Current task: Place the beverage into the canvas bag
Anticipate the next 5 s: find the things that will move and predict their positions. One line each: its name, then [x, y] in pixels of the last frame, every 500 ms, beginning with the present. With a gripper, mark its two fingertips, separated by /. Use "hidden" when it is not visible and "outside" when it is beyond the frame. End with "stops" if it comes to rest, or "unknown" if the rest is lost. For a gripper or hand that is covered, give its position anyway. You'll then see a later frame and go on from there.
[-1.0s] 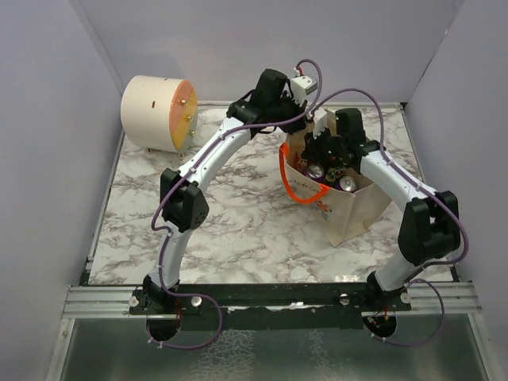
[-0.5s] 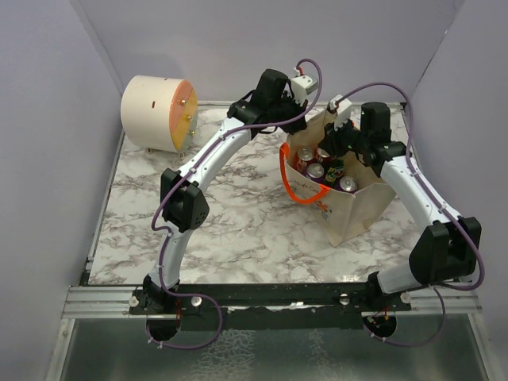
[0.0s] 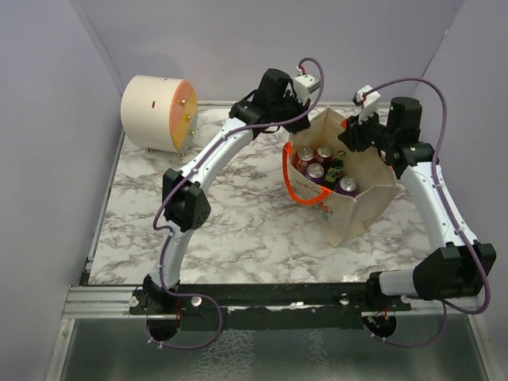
robot's left gripper: [309, 124]/[309, 125] [313, 123]/[314, 123] [306, 102]/[317, 114] [280, 86]/[304, 108] [243, 82]/[270, 101] [194, 77]/[227, 92] [174, 74]/[207, 87] [169, 71]/[202, 85] [148, 73]/[183, 84] [154, 67]/[188, 79] [156, 70]/[190, 82]
robot's right gripper: [338, 136]/[345, 131] [348, 134]/[360, 126] [356, 133]/[384, 123] [361, 130]/[393, 123] [366, 117]/[399, 111] [371, 97]/[406, 91] [373, 97]/[408, 89] [387, 96]/[424, 89] [383, 98]/[418, 89] [384, 98]/[420, 88] [387, 98]/[423, 87]

